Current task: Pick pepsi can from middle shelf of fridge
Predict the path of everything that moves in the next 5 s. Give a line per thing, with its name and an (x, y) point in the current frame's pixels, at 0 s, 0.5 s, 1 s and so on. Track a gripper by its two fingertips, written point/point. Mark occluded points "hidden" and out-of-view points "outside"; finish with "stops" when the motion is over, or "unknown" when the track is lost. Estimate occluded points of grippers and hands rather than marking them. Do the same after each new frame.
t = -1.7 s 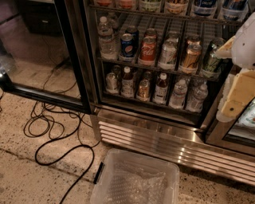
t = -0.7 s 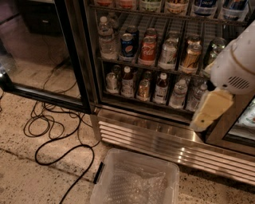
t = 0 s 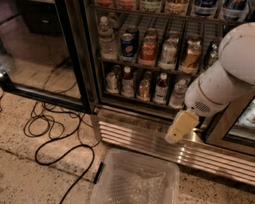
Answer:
robot gripper: (169, 141)/(187, 89) (162, 144)/(180, 94) (152, 142)/(172, 96) (141, 137)/(163, 98) (130, 133)/(154, 99) (124, 123)/(149, 94) (117, 113)/(144, 88) (113, 107)/(140, 85) (112, 105)/(139, 84) (112, 87)/(139, 72) (110, 82)/(136, 70)

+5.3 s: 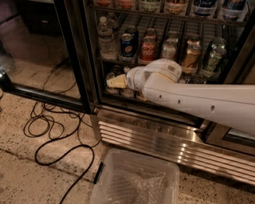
robot gripper: (107, 83)/(133, 71) (105, 76)/(131, 66) (100, 67)/(127, 60) (101, 67)/(126, 61) (100, 67)/(126, 62) (101, 64)/(126, 59) (105, 59)/(129, 54) (106, 59)/(130, 54) (107, 59)/(130, 55) (108, 58)/(132, 55) (110, 58)/(133, 55)

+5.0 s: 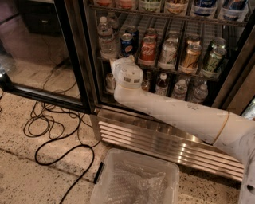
robot gripper: (110, 58)/(133, 55) (110, 58)/(133, 55) (111, 56)/(133, 54) (111, 53)/(134, 52) (113, 51)/(135, 50) (115, 48)/(136, 47) (116, 47)/(137, 45) (117, 46)/(135, 45) (118, 46)/(135, 45) (118, 45)/(136, 45) (119, 44)/(137, 43)

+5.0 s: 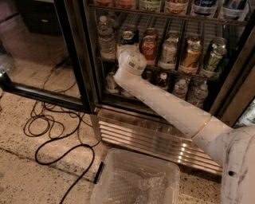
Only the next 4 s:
blue pepsi can: (127, 44) (129, 45) (131, 45) (132, 47) (131, 51) (130, 59) (131, 69) (131, 80) (127, 90)
dark blue pepsi can: (132, 37) (130, 41) (129, 44) (127, 46) stops
robot gripper: (119, 44)/(137, 43) (120, 44)/(139, 44) (121, 43)/(140, 45) (122, 45)/(141, 48) (121, 49)/(140, 53) (121, 56)/(139, 61) (122, 67)/(140, 71) (122, 76)/(140, 82) (116, 84)/(135, 92)

